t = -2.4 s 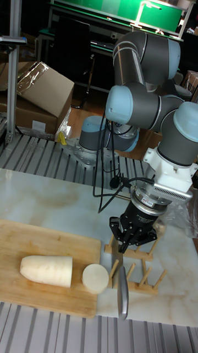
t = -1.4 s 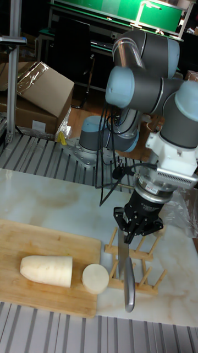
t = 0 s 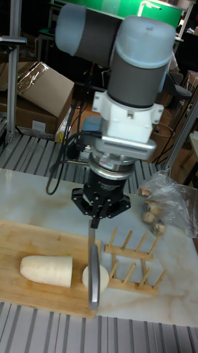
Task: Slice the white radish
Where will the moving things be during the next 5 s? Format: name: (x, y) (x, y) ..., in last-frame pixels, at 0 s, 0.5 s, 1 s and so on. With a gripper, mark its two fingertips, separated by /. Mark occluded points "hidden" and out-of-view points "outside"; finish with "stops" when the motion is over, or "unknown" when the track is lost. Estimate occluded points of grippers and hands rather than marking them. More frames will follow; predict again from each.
steel knife: (93, 262) (82, 267) (70, 272) (61, 277) (64, 283) (65, 286) (66, 288) (67, 290) (67, 291) stops
black two-finger gripper: (93, 227)/(96, 228) (81, 232)/(85, 233) (70, 237)/(74, 237) (62, 242)/(65, 242) (63, 248)/(67, 248) (64, 251)/(68, 251) (64, 253)/(68, 253) (65, 255)/(69, 255) stops

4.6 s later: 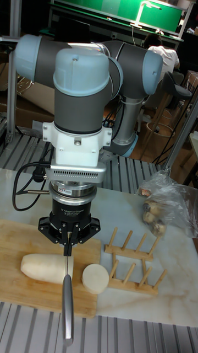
steel knife: (68, 292) (67, 292) (67, 293) (76, 287) (88, 280) (104, 275) (131, 271) (132, 271) (133, 271) (130, 271) (126, 273)
black two-finger gripper: (66, 255)/(70, 256) (66, 255)/(70, 255) (66, 255)/(70, 255) (75, 249)/(79, 250) (87, 242)/(90, 243) (102, 239)/(106, 239) (129, 237)/(133, 237) (130, 239)/(134, 239) (132, 241)/(135, 241) (129, 243)/(133, 244) (125, 245)/(128, 246)

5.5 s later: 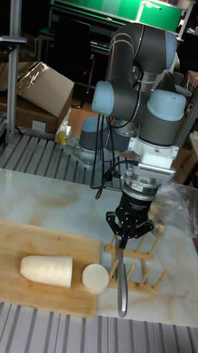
steel knife: (121, 274) (119, 274) (118, 275) (118, 275) (118, 273) (118, 272) (118, 271) (119, 271) (119, 271) (117, 271) (116, 270)
black two-finger gripper: (120, 248)/(124, 248) (119, 248)/(123, 249) (118, 249)/(121, 250) (118, 249)/(121, 249) (117, 247)/(121, 248) (116, 244)/(122, 245) (116, 244)/(122, 245) (115, 246)/(123, 247) (115, 247)/(123, 249) (113, 246)/(119, 247) (114, 246)/(119, 247)

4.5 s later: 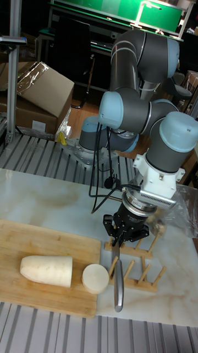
steel knife: (117, 271) (116, 270) (117, 268) (119, 262) (121, 257) (104, 263) (90, 271) (80, 279) (69, 288) (67, 290) (66, 290)
black two-finger gripper: (113, 246)/(119, 247) (114, 246)/(119, 247) (116, 244)/(119, 245) (118, 238)/(121, 239) (120, 231)/(123, 232) (101, 236)/(105, 236) (88, 241)/(91, 242) (77, 249)/(80, 249) (66, 256)/(70, 257) (63, 258)/(67, 258) (63, 258)/(67, 259)

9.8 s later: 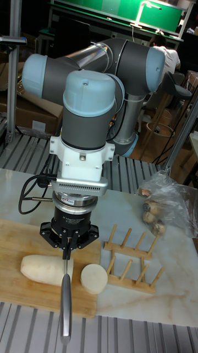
steel knife: (66, 292) (66, 293) (65, 294) (64, 295) (64, 295) (64, 295) (64, 296) (64, 296) (64, 296) (64, 297) (64, 298)
black two-finger gripper: (64, 259)/(68, 259) (64, 260)/(68, 260) (64, 260)/(68, 261) (64, 261)/(68, 262) (64, 261)/(68, 262) (65, 262)/(68, 262) (65, 262)/(69, 263) (65, 262)/(69, 263) stops

